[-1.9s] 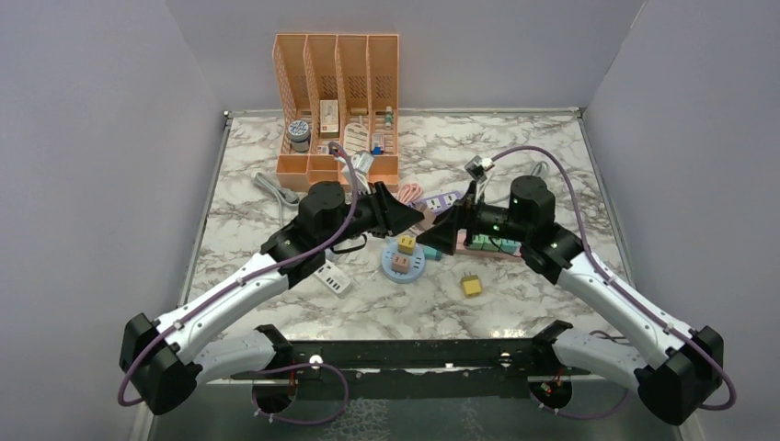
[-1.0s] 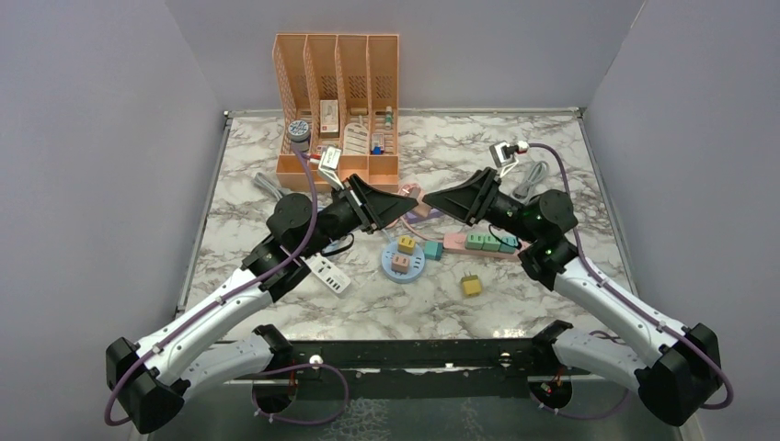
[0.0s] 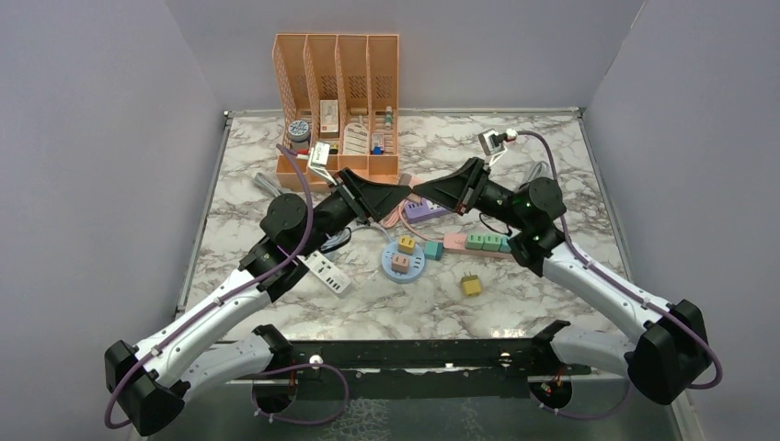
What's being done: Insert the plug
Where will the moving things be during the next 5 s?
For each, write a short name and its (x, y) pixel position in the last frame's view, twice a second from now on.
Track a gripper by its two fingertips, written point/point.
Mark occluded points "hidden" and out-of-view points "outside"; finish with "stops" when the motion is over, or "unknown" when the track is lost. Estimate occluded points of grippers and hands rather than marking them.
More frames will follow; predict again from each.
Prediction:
robot's left gripper: (405, 188)/(410, 187) (359, 227)/(382, 227) (342, 252)/(361, 258) stops
robot's right gripper: (413, 188)/(413, 188) (437, 159)/(443, 154) (521, 201)/(527, 194) (539, 243)/(541, 235) (536, 251)/(537, 243) (529, 246)/(530, 238) (527, 248)/(528, 240) (522, 247)/(523, 239) (511, 255)/(511, 247) stops

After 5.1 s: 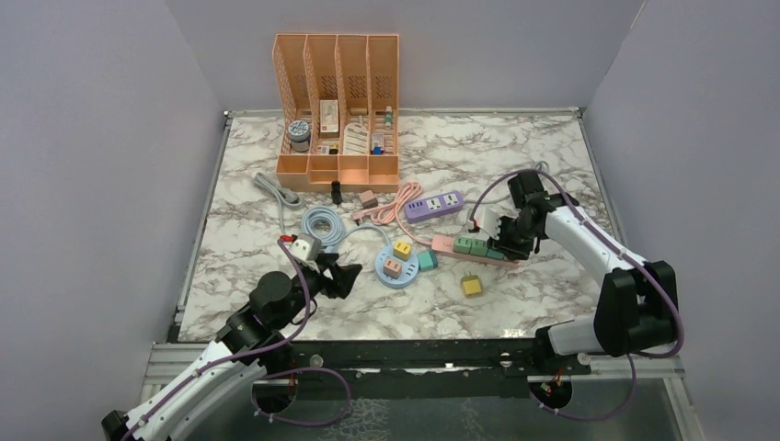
robot's left gripper: (339, 254)/(360, 264) (338, 245)/(361, 259) (329, 221)/(361, 232) (366, 233)/(398, 244) (394, 243)/(418, 252) (429, 241)/(444, 259) (434, 255)/(442, 268) (431, 254)/(440, 268) (422, 254)/(434, 271) (423, 257)/(431, 269) (440, 247)/(450, 259)
robot's right gripper: (507, 259)/(509, 249) (504, 259)/(511, 229) (486, 201)/(518, 185) (486, 216)/(517, 221) (491, 244)/(518, 258) (486, 253)/(509, 269) (484, 246)/(505, 260) (485, 248)/(507, 263) (484, 253)/(507, 267) (484, 252)/(506, 266) (466, 256)/(480, 265)

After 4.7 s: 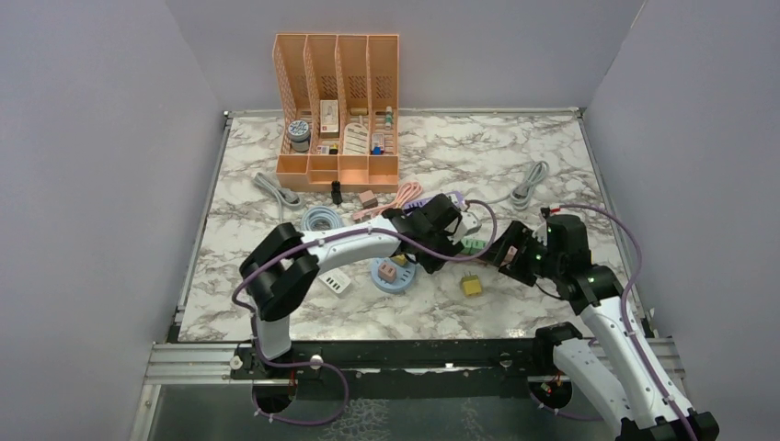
teal plug adapter: hidden hidden hidden hidden hidden (445, 267) (443, 265) (438, 262) (426, 265) (416, 274) (416, 286)
robot's left gripper: (431, 255)/(439, 267) (439, 252)/(447, 265) (447, 253)/(455, 267) (448, 256)/(457, 274) (438, 230)/(461, 259) (421, 244)/(444, 259) (402, 230)/(428, 238) (388, 221)/(415, 223) (380, 221)/(413, 232) (405, 255)/(420, 275) (410, 274)/(417, 286)
robot's right gripper: (479, 254)/(500, 268) (462, 252)/(473, 261) (453, 254)/(461, 264) (453, 261)/(454, 263) (455, 242)/(456, 244) (464, 255)/(476, 258) (448, 275)/(465, 273) (441, 270)/(453, 266) (431, 264)/(437, 261) (420, 284)/(421, 280) (419, 290)/(418, 285)

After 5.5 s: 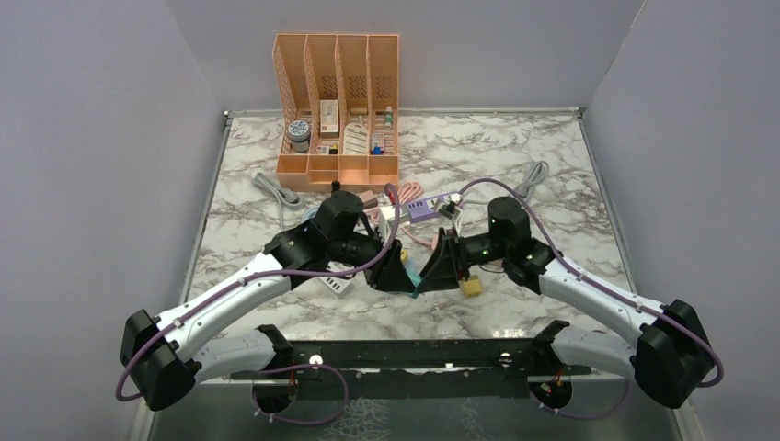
teal plug adapter: (414, 284) hidden hidden hidden hidden hidden hidden hidden hidden hidden (436, 201)
robot's left gripper: (412, 281)/(415, 287) (416, 230)/(420, 239) (439, 209)/(441, 217) (435, 201)/(438, 208) (434, 198)/(437, 206) (436, 206)/(439, 213) (437, 206)/(439, 214) (436, 205)/(439, 211) (436, 203)/(439, 209) (434, 182)/(444, 199) (424, 163)/(442, 178)
robot's right gripper: (418, 288)/(417, 281) (451, 249)/(470, 251) (484, 257)/(501, 265) (487, 265)/(505, 273) (485, 268)/(502, 276) (484, 268)/(501, 276) (484, 268)/(501, 276) (483, 270)/(501, 278) (483, 270)/(501, 278) (467, 276)/(490, 282) (465, 284)/(489, 287)

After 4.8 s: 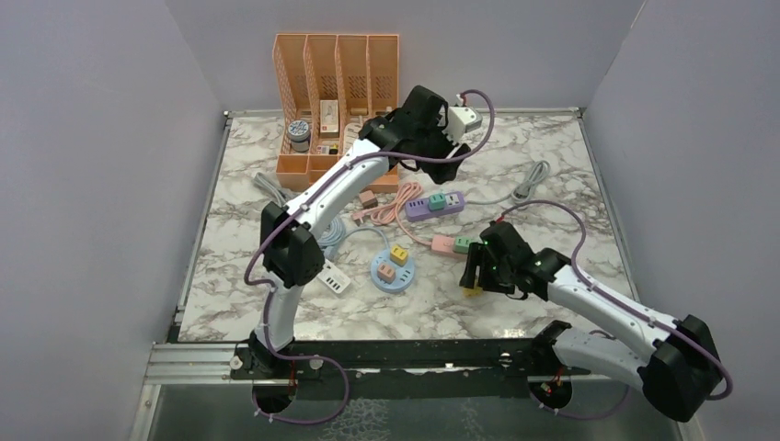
yellow plug adapter: (470, 285) (470, 285) (469, 282) (448, 243) (457, 193) (455, 186) (451, 183) (440, 189) hidden hidden (313, 241)
robot's left gripper: (438, 159)/(452, 176) (396, 170)/(420, 182) (366, 175)/(402, 185) (394, 193)/(423, 204) (441, 209)/(464, 228) (451, 192)/(471, 206) (450, 184)/(459, 189) (427, 200)/(436, 205) (352, 224)/(362, 222) (313, 243)/(321, 238) (310, 239)/(317, 233)
robot's right gripper: (463, 282)/(487, 285) (465, 282)/(488, 284) (463, 282)/(480, 283) (444, 235)/(455, 240) (457, 190)/(463, 201) (455, 183)/(458, 195) (451, 177)/(453, 191) (456, 184)/(463, 205) (462, 213)/(473, 232) (482, 245)/(495, 264) (486, 253)/(501, 272)

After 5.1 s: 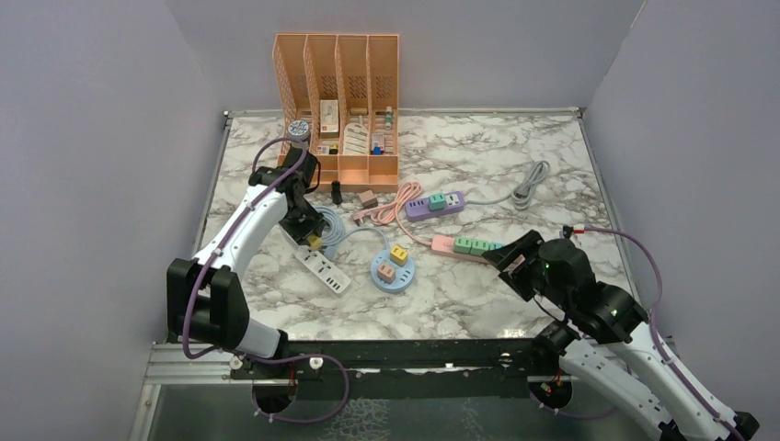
robot's left gripper: (310, 242)/(317, 235) (309, 247)/(316, 241) (308, 249)/(315, 243) (311, 249)/(317, 243) (310, 251)/(316, 244) (310, 252)/(316, 246) (297, 263)/(322, 240) (293, 231)/(322, 212) (343, 203)/(374, 196) (353, 194)/(377, 187) (357, 204)/(373, 198)

